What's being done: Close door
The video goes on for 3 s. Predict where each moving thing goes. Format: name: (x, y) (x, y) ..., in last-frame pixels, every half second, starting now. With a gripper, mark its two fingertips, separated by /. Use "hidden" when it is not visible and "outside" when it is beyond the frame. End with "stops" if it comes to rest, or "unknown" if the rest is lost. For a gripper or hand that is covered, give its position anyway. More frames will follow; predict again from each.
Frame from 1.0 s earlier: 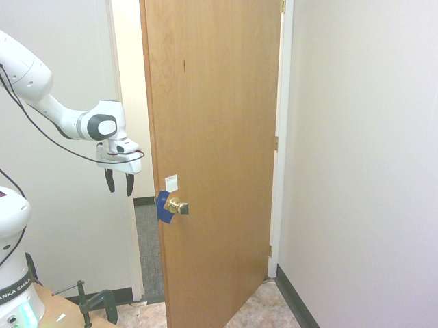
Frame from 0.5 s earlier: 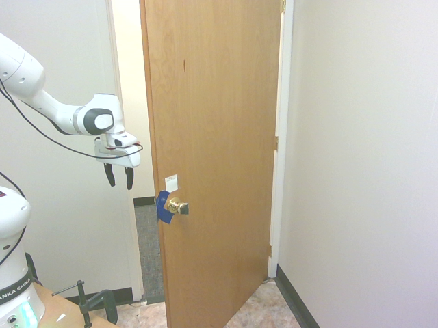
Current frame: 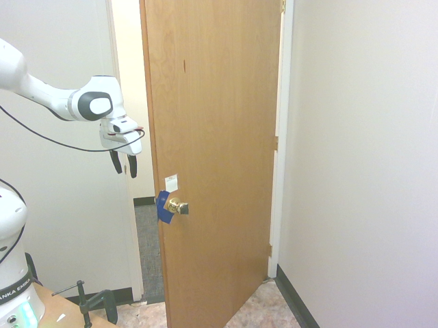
robot gripper: (120, 172)/(133, 177) (136, 163)/(147, 168) (135, 157)/(146, 163) (135, 152)/(145, 159) (142, 150)/(152, 158) (180, 161)/(189, 172) (164, 168)/(177, 174)

